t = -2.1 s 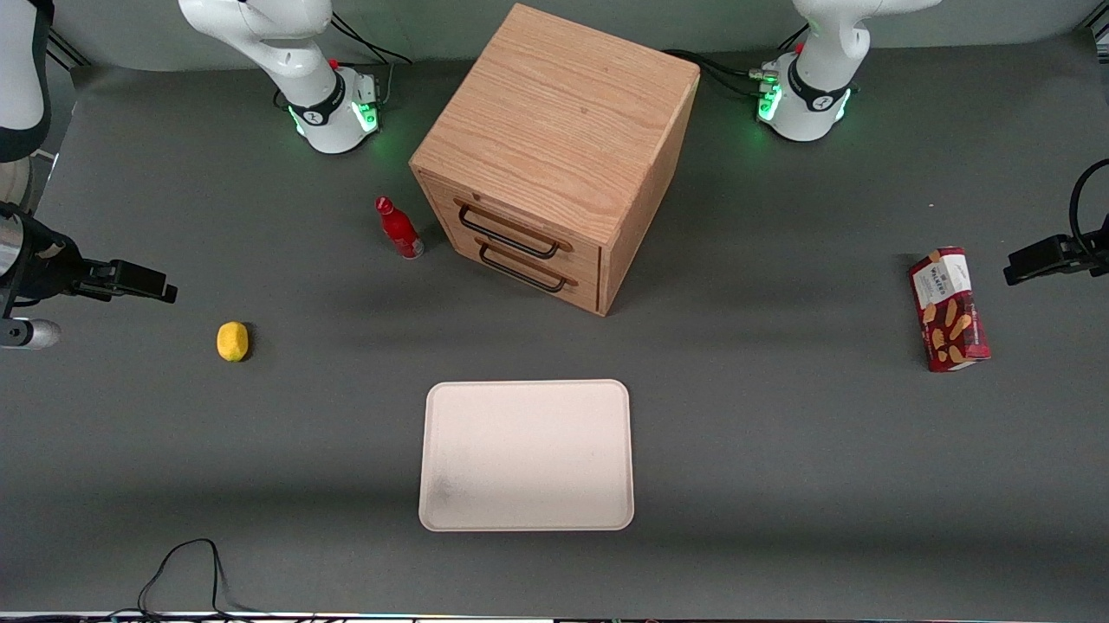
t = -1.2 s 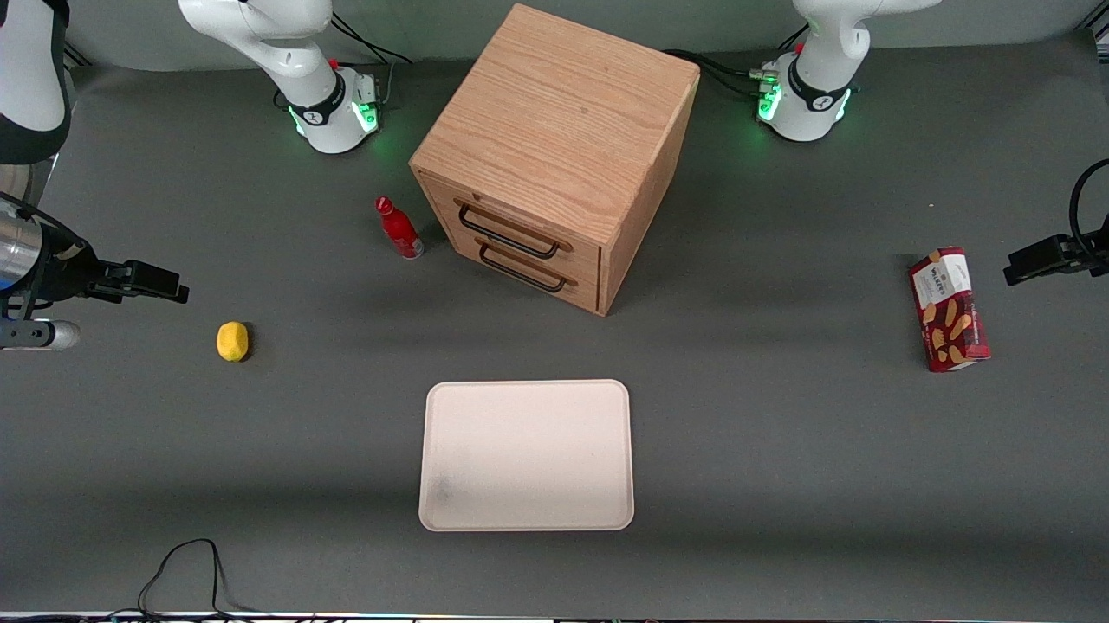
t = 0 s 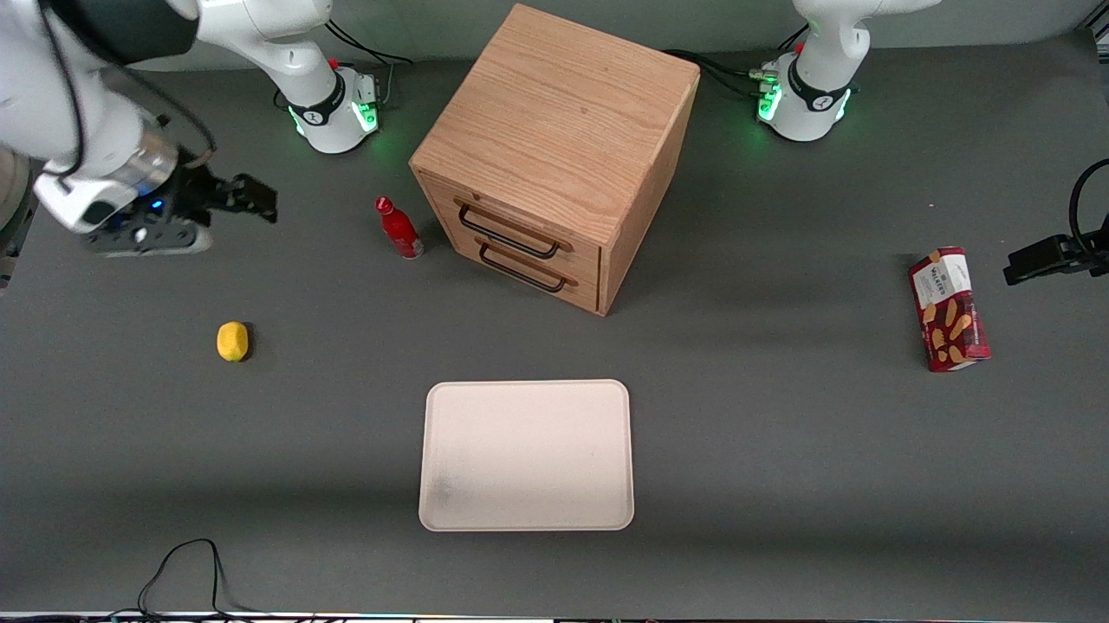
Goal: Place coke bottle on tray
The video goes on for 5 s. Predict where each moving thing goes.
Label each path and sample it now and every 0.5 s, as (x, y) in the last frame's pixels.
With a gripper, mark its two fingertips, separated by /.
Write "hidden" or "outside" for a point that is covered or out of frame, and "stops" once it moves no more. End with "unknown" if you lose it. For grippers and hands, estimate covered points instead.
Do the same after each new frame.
red coke bottle: (399, 228) (399, 228) (399, 228) (399, 228) (399, 228) (399, 228) (398, 229) (397, 235) (396, 241) (372, 267) (328, 311)
gripper: (211, 221)/(272, 218) (291, 183)/(346, 181) (324, 186)/(376, 183) (352, 192)/(400, 188) (359, 202)/(404, 197) (365, 210)/(409, 206) (371, 214)/(408, 210) (383, 216)/(399, 214) (381, 219)/(398, 218) (349, 230)/(368, 230) (280, 279)/(302, 282)

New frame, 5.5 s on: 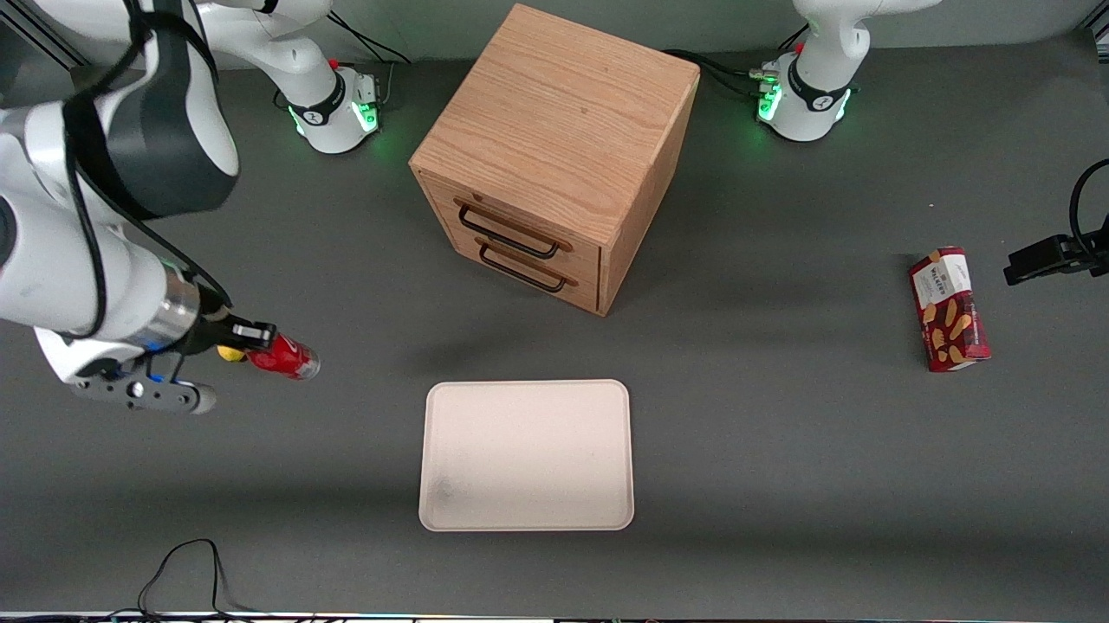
red coke bottle: (282, 356) (351, 407) (398, 453) (419, 484) (432, 483) (442, 480) stops
gripper: (247, 343)/(271, 347) (325, 400)/(347, 402) (373, 445)/(393, 449) (395, 474)/(413, 480) (411, 474)/(428, 480) (408, 470)/(439, 481) (399, 466)/(447, 482) (395, 457)/(443, 473) (346, 417)/(398, 435) (254, 363)/(309, 372) (181, 275)/(239, 275)

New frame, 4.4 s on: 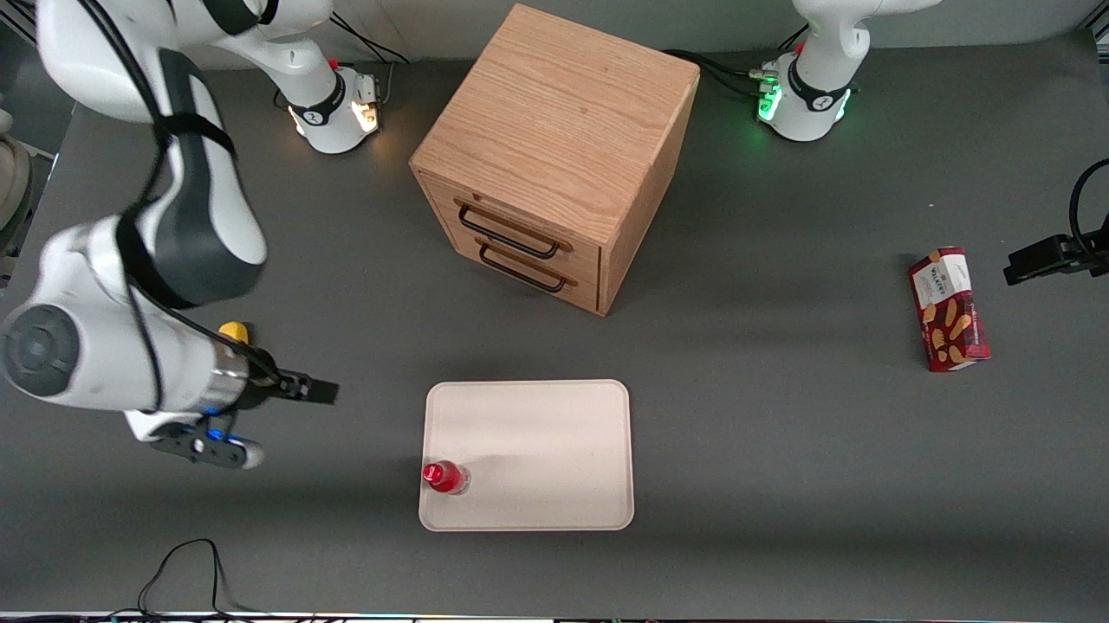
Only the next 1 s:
gripper: (282, 381)/(336, 394) (186, 290)/(243, 291) (165, 259)/(223, 261)

